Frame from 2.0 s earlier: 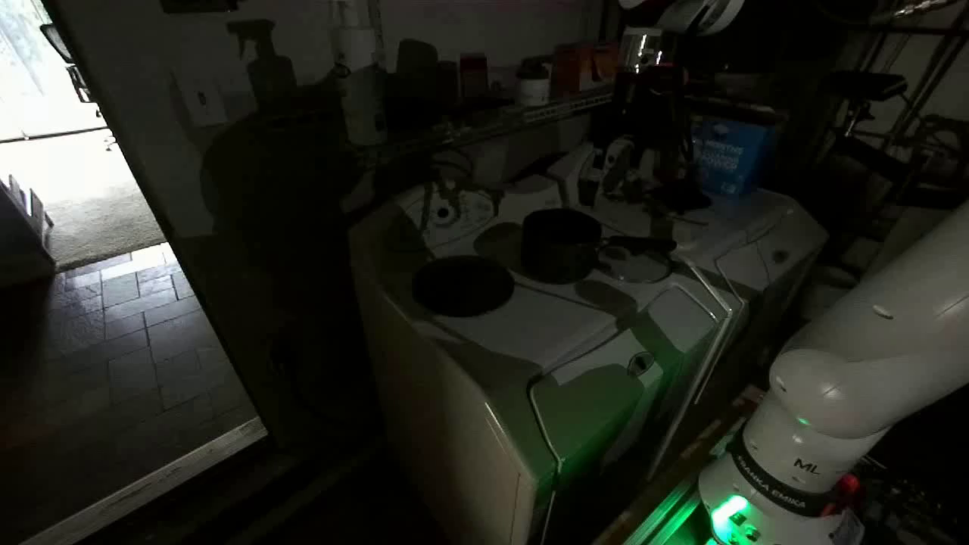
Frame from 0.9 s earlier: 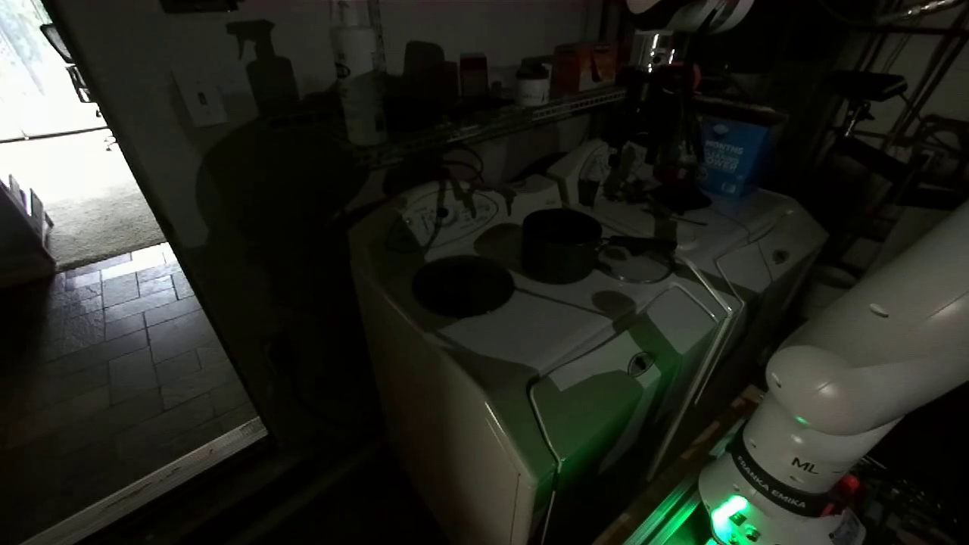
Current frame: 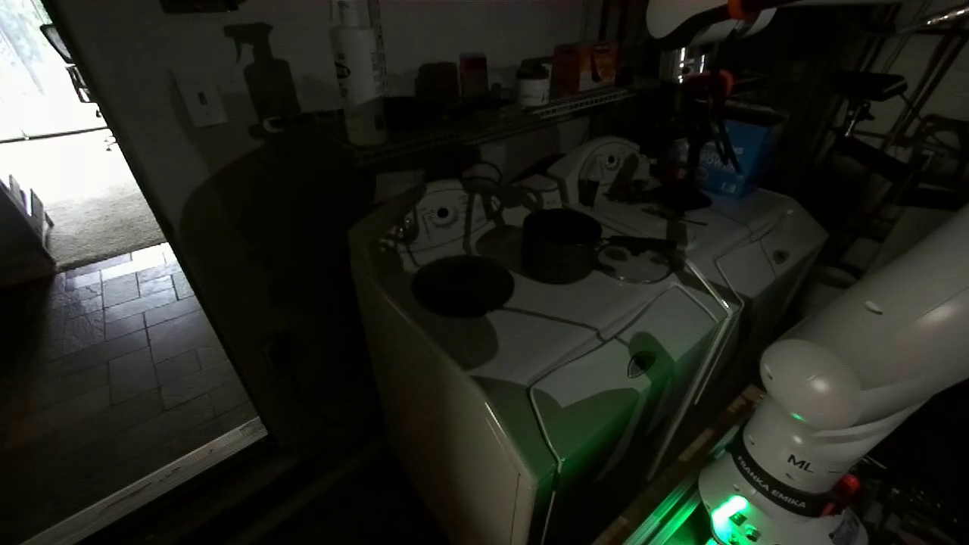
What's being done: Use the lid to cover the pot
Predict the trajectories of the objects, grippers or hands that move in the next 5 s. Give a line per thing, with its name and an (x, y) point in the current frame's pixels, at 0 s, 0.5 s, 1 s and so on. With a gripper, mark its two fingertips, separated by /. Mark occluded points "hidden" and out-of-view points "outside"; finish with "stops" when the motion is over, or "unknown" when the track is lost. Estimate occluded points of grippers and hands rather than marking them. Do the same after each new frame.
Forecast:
gripper: (692, 166)/(657, 175) (711, 184)/(675, 192) (723, 193)/(685, 200) (709, 201)/(671, 208) (712, 221)/(672, 224) (703, 237)/(665, 241) (696, 242)/(659, 245) (683, 238)/(646, 239) (673, 242)/(636, 242) (665, 244)/(629, 244) (661, 245)/(626, 246)

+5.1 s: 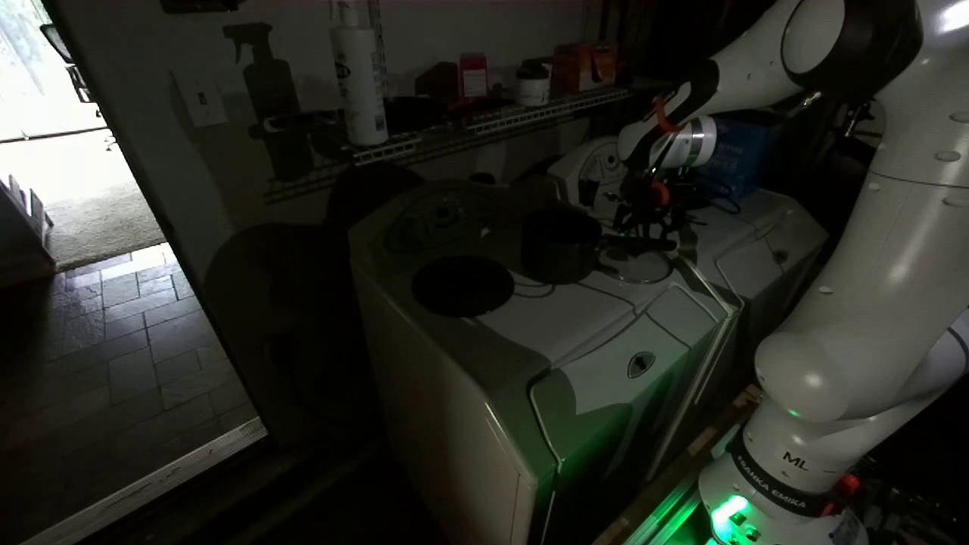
glass pot lid: (633, 260) (633, 260) (633, 260) (632, 258) (631, 246) (630, 221) (628, 197) (614, 172) (619, 160) stops
gripper: (661, 245)/(626, 246) (658, 246)/(623, 247) (648, 251)/(626, 252) (646, 250)/(625, 251) (646, 238)/(625, 239) (650, 213)/(629, 215) (646, 177)/(625, 180) (625, 159)/(605, 160) (636, 143)/(618, 143) stops

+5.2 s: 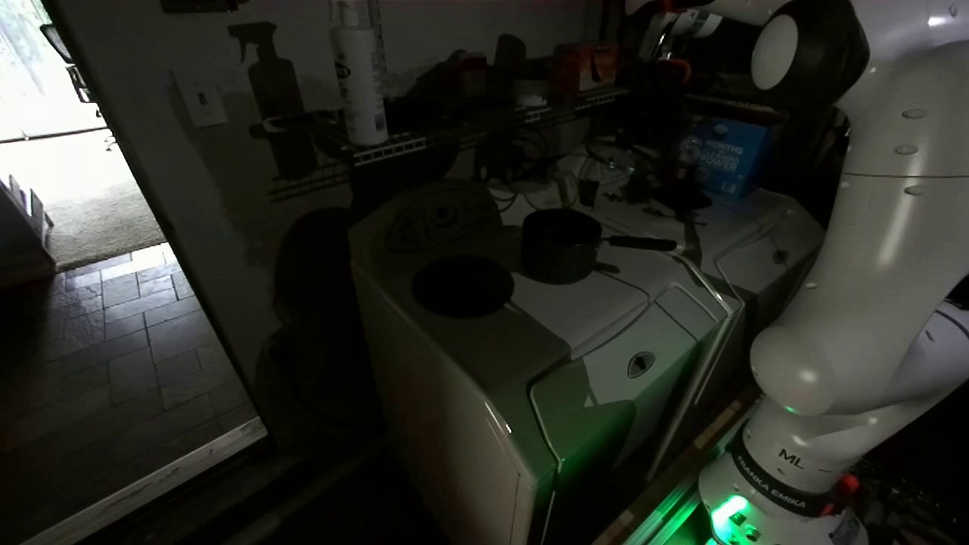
glass pot lid: (622, 157) (606, 164) (591, 171) (579, 176) (584, 181) (577, 190) (568, 200) (560, 209) (559, 214) stops
gripper: (639, 144)/(622, 144) (637, 148)/(619, 148) (605, 156)/(589, 158) (592, 160)/(576, 163) (600, 162)/(583, 166) (593, 173)/(576, 178) (581, 184)/(566, 189) (574, 193)/(559, 198) (570, 200)/(555, 206) stops

